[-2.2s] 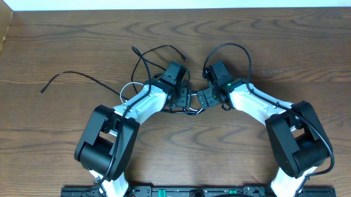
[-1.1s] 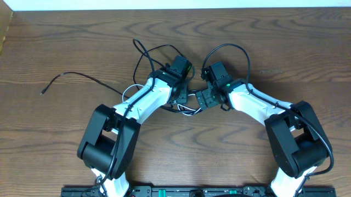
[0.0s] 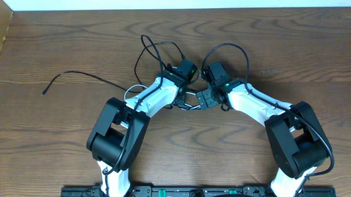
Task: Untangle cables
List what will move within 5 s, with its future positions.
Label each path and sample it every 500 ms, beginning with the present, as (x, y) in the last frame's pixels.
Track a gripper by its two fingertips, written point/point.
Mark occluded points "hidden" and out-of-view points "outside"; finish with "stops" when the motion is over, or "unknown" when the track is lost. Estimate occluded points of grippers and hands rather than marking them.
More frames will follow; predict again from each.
white cable: (171, 99) (171, 101) (169, 101) (168, 100) (160, 98) (148, 93) (145, 92) (149, 92) (159, 93) (170, 95) (173, 96)
long black cable: (145, 91) (144, 91) (143, 91) (143, 91) (167, 94) (187, 94) (187, 91) (188, 89) (192, 88) (197, 86) (197, 86)
short black cable: (168, 80) (168, 80) (167, 80) (166, 80) (159, 79) (149, 76) (145, 76) (150, 76) (162, 76) (174, 77) (177, 77)
robot's left gripper: (158, 95)/(175, 97) (152, 94)/(169, 95) (147, 97)/(164, 96) (143, 96)/(160, 94) (142, 95)/(158, 94) (117, 92)/(134, 90) (117, 92)/(134, 90) (128, 91)/(145, 89) (145, 89)/(160, 89) (167, 92)/(181, 96) (170, 94)/(184, 101)
robot's right gripper: (204, 100)/(226, 91) (204, 100)/(226, 91) (203, 100)/(225, 91) (204, 100)/(225, 91) (205, 97)/(227, 90) (247, 89)/(273, 85) (245, 87)/(270, 84) (221, 90)/(244, 85) (211, 94)/(232, 85) (208, 90)/(228, 81) (203, 88)/(223, 79)

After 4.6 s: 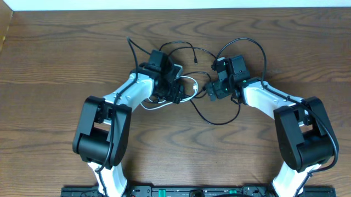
white cable: (172, 95) (173, 96) (175, 96) (176, 96) (178, 97) (178, 97) (174, 97) (167, 97) (167, 95) (177, 88) (180, 97)
long black cable: (197, 86) (197, 86) (197, 85) (197, 85) (199, 86) (198, 85) (194, 84) (190, 82) (184, 80) (180, 82) (188, 82)
short black cable: (177, 77) (177, 77) (178, 77) (179, 77) (182, 78) (182, 80) (179, 81) (169, 84) (163, 90) (159, 93) (156, 94)
robot's left gripper: (169, 93)/(184, 98) (170, 94)/(184, 101) (170, 94)/(184, 101) (162, 92)/(177, 99) (159, 93)/(175, 98) (147, 93)/(163, 95) (136, 96)/(152, 94) (118, 100)/(134, 95) (102, 105)/(117, 97) (95, 110)/(109, 99) (92, 112)/(106, 99)
robot's right gripper: (207, 89)/(228, 80) (202, 87)/(222, 78) (194, 86)/(215, 76) (201, 89)/(223, 81) (208, 94)/(231, 88) (211, 94)/(234, 89) (213, 94)/(236, 89) (214, 94)/(238, 89) (218, 93)/(242, 88) (225, 92)/(249, 88) (232, 90)/(256, 87)

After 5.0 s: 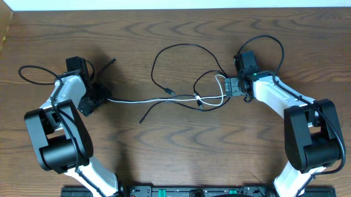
white cable: (180, 97) (179, 99) (173, 103) (169, 108) (171, 111) (172, 112) (176, 112) (181, 110) stops
long black cable: (188, 82) (188, 82) (181, 85) (173, 91) (167, 95) (166, 98) (170, 98) (175, 97) stops
short black cable: (156, 94) (155, 95) (156, 93) (160, 93) (166, 94) (168, 95) (171, 93) (175, 92) stops
robot's left gripper: (92, 112)/(106, 99) (92, 113)/(107, 99) (106, 101)/(123, 91) (133, 91)/(152, 87) (146, 89)/(165, 89) (150, 89)/(169, 91) (150, 90)/(170, 91) (149, 90)/(170, 91) (149, 90)/(171, 91) (149, 89)/(171, 91) (144, 86)/(167, 88)
robot's right gripper: (232, 90)/(256, 87) (225, 89)/(248, 85) (211, 94)/(232, 85) (194, 106)/(210, 90) (190, 111)/(204, 93) (187, 115)/(199, 95) (195, 111)/(211, 93) (213, 98)/(234, 86) (206, 99)/(228, 89) (205, 95)/(228, 85) (205, 95)/(228, 85)

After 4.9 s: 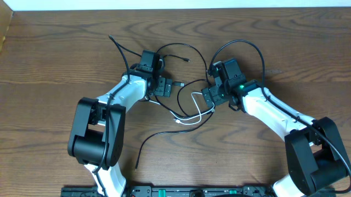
white cable: (182, 109) (182, 109) (182, 109) (182, 109) (173, 111) stops
robot's left gripper: (145, 87)/(167, 89) (144, 89)/(167, 89) (135, 99)/(158, 95) (130, 88)/(154, 84) stops
robot's right gripper: (205, 95)/(228, 85) (205, 95)/(227, 85) (203, 96)/(225, 86) (200, 96)/(222, 86) (182, 106)/(201, 93) (188, 99)/(209, 86) (194, 97)/(216, 85) (185, 93)/(204, 83) (181, 69)/(181, 69) (173, 75)/(183, 69) (170, 87)/(182, 80)

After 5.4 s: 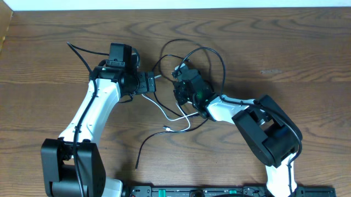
long black cable: (180, 96) (181, 99) (180, 101) (180, 102) (179, 102) (169, 105) (168, 106) stops
short black cable: (176, 91) (176, 91) (176, 91) (176, 91) (176, 91) (171, 91) (169, 91) stops
robot's right gripper: (176, 87)/(179, 85) (174, 84)/(174, 84) (172, 102)/(176, 100) (177, 93)/(197, 82) (204, 92)/(224, 86) (199, 90)/(199, 90) (188, 94)/(195, 92) (175, 88)/(190, 81) (166, 109)/(181, 100) (161, 116)/(176, 106) (169, 112)/(182, 104)

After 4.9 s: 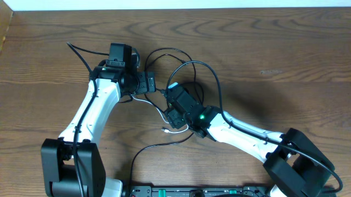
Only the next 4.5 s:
white cable: (169, 113) (169, 113) (168, 114) (165, 116) (163, 118) (162, 119) (162, 119) (162, 119) (161, 117) (160, 115)
robot's right gripper: (168, 113)/(182, 104) (171, 110)/(181, 105) (173, 110)/(180, 106) (172, 100)/(172, 100) (175, 87)/(177, 86) (167, 97)/(186, 83) (152, 121)/(169, 106) (149, 129)/(163, 114) (168, 122)/(184, 110) (175, 116)/(194, 103)

